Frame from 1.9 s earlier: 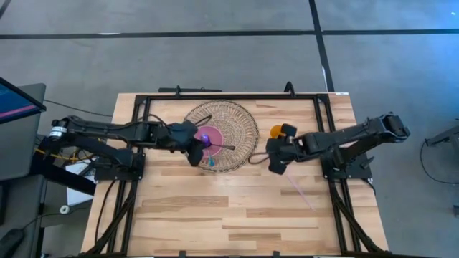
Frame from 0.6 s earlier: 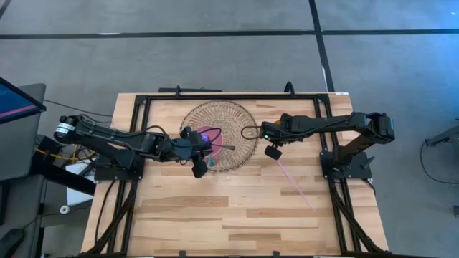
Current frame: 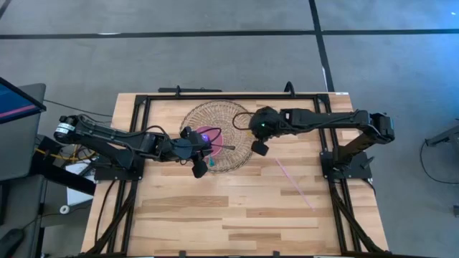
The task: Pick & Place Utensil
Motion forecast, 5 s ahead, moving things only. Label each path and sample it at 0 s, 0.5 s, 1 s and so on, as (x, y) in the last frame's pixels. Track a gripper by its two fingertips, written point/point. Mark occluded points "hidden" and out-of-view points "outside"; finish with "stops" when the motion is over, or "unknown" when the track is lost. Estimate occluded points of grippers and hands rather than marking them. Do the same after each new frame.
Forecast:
yellow cup: (257, 128) hidden hidden hidden hidden hidden hidden (237, 122) stops
robot's right gripper: (252, 133)/(252, 133) (243, 123)/(243, 123) (235, 126)/(235, 126) (233, 127)/(233, 123) (236, 131)/(236, 125) (242, 131)/(242, 124) (254, 142)/(253, 137) (284, 155)/(285, 151) (284, 171)/(286, 168) stops

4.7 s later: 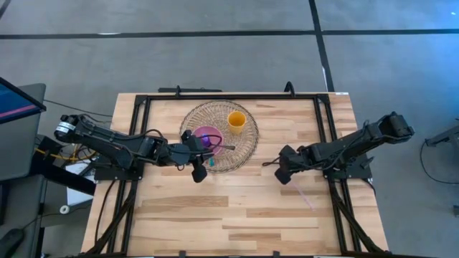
pink straw: (295, 184) hidden hidden (275, 152) (257, 130) (241, 112) (231, 111) (229, 108) stops
robot's left gripper: (213, 151)/(214, 154) (213, 151)/(214, 154) (213, 151)/(214, 154) (213, 150)/(214, 153) (213, 148)/(214, 151) (212, 149)/(213, 152) (212, 149)/(213, 152) (212, 149)/(213, 152) (212, 148)/(213, 151) (194, 145)/(194, 149) (185, 158)/(184, 162)
robot's right gripper: (281, 168)/(283, 166) (281, 168)/(283, 166) (281, 167)/(281, 167) (260, 146)/(260, 146) (248, 109)/(248, 109) (236, 103)/(236, 103) (226, 106)/(226, 105) (223, 109)/(226, 102) (250, 139)/(251, 130) (282, 143)/(282, 137) (291, 146)/(291, 141)

